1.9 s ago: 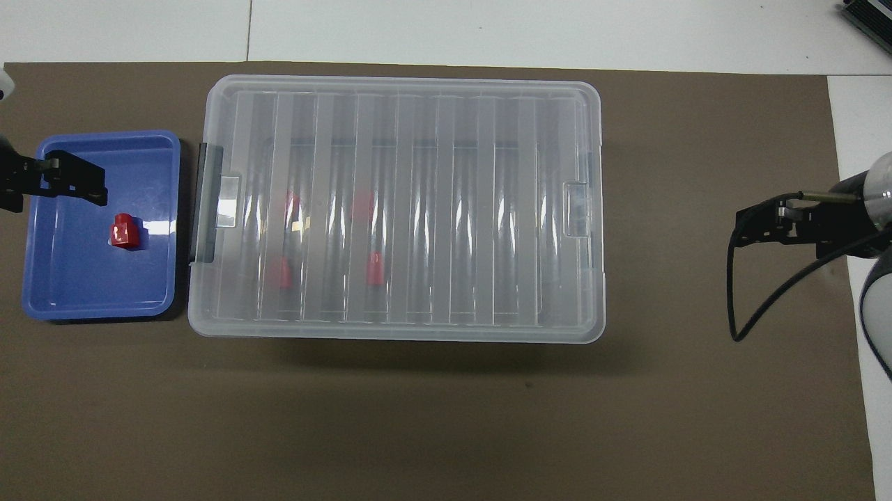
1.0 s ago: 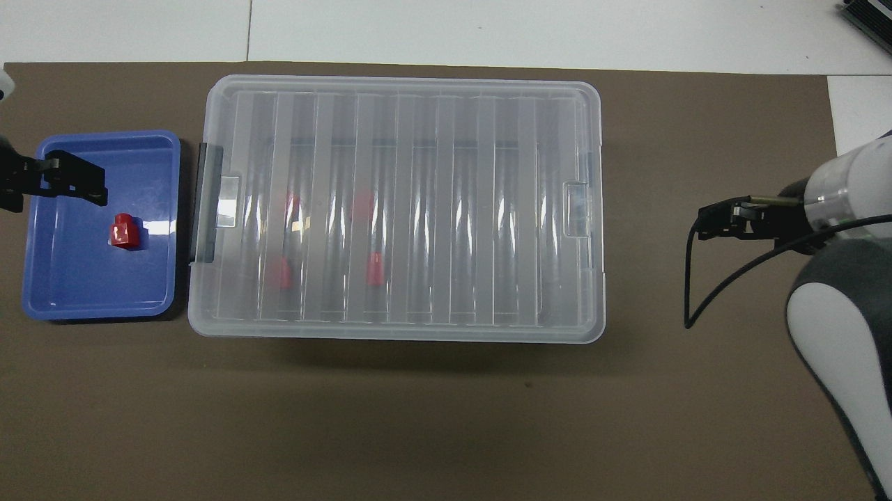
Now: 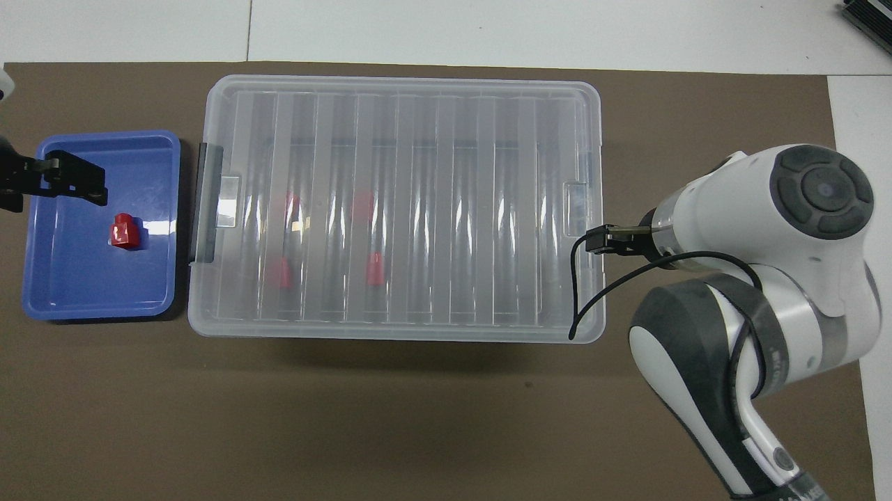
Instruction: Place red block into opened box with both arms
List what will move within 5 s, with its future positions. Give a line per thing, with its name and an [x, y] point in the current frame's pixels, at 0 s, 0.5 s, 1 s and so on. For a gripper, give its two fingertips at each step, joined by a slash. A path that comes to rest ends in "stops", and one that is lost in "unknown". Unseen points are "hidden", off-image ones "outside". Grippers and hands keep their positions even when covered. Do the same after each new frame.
clear plastic box lid: [400, 207] [400, 207] [402, 207] [444, 206] [492, 208] [532, 210] [558, 211] stops
red block: [125, 232] [125, 232] [125, 232] [125, 232] [125, 232] [125, 232] [125, 232] [121, 232] [95, 227] [121, 213] [250, 225]
robot's left gripper: [96, 195]/[16, 202] [99, 196]/[18, 202] [43, 196]/outside outside [89, 205]/[32, 201] [131, 212]/[81, 208] [141, 221]/[97, 218] [131, 224]/[111, 223] [105, 216]/[85, 216] [135, 195]/[111, 201] [268, 206]/[244, 215]
robot's right gripper: [663, 250]/[601, 246] [646, 263]/[586, 261] [655, 267]/[595, 264] [696, 259]/[637, 254] [745, 258]/[686, 262] [786, 255]/[730, 268] [806, 255]/[750, 271] [811, 255]/[755, 272] [800, 262]/[734, 267] [798, 245]/[721, 235] [826, 238]/[746, 225]

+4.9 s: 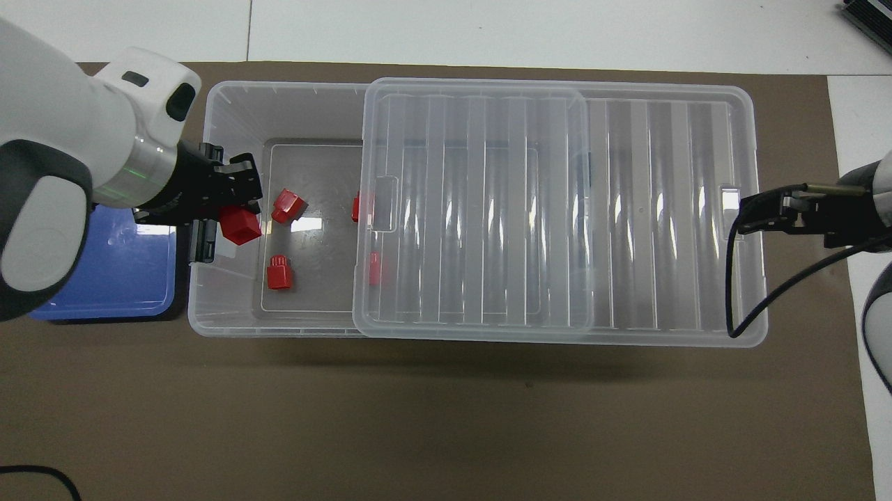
red block: [240, 223] [291, 236] [290, 237] [298, 244] [307, 249] [315, 249] stops
robot's left gripper: [247, 203]/[222, 213] [303, 217]/[279, 225] [298, 219]/[276, 226] [306, 231]/[286, 237] [313, 233]/[294, 238] [321, 233]/[304, 237] [327, 233]/[309, 237] [330, 232]/[305, 238] [337, 231]/[290, 241] [311, 210]/[254, 222] [220, 195]/[151, 210]
robot's right gripper: [827, 237]/[747, 225] [825, 242]/[746, 229] [825, 242]/[745, 231] [824, 241]/[745, 229] [831, 245]/[753, 233] [828, 247]/[750, 235] [827, 248]/[749, 237] [825, 247]/[748, 235] [824, 237]/[755, 227] [824, 231]/[800, 228] [805, 220]/[805, 220]

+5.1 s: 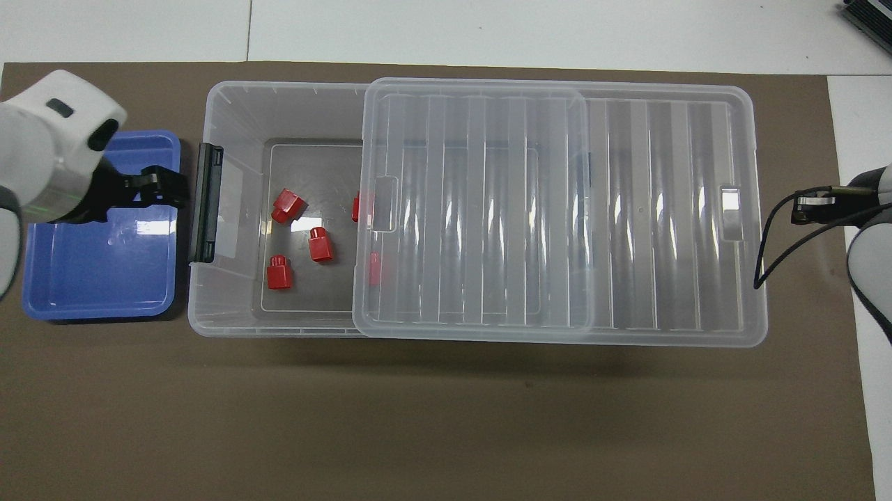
clear plastic box lid: [560, 212] [557, 211] [526, 210] [476, 209] [437, 208] [423, 207] [411, 207] stops
robot's left gripper: [177, 198]/[104, 211] [94, 213]/[16, 222] [95, 217]/[18, 224] [100, 216]/[25, 223] [104, 220]/[29, 226] [112, 220]/[37, 225] [112, 220]/[37, 226] [109, 220]/[33, 226] [110, 220]/[35, 225] [121, 220]/[47, 224] [125, 219]/[50, 224]
robot's right gripper: [799, 216]/[799, 216] [769, 212]/[768, 212] [730, 218]/[729, 218] [677, 231]/[677, 231] [642, 238]/[642, 238] [632, 240]/[632, 240] [620, 243]/[619, 243] [618, 244]/[617, 244] [617, 244]/[617, 244] [625, 241]/[624, 241] [713, 237]/[696, 236]

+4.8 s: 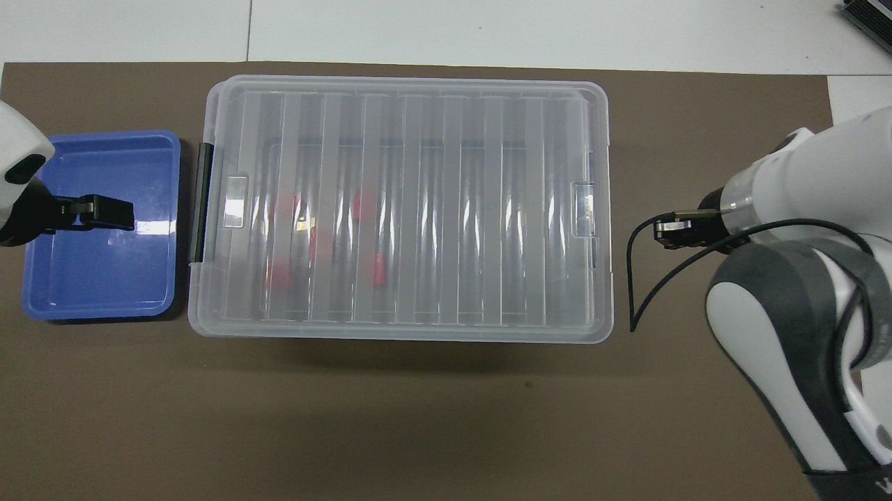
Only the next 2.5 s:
robot's right gripper: [668, 241]/[667, 241] [780, 231]/[726, 223] [834, 220]/[756, 211] [823, 231]/[745, 221] [820, 237]/[742, 228] [820, 237]/[742, 228]

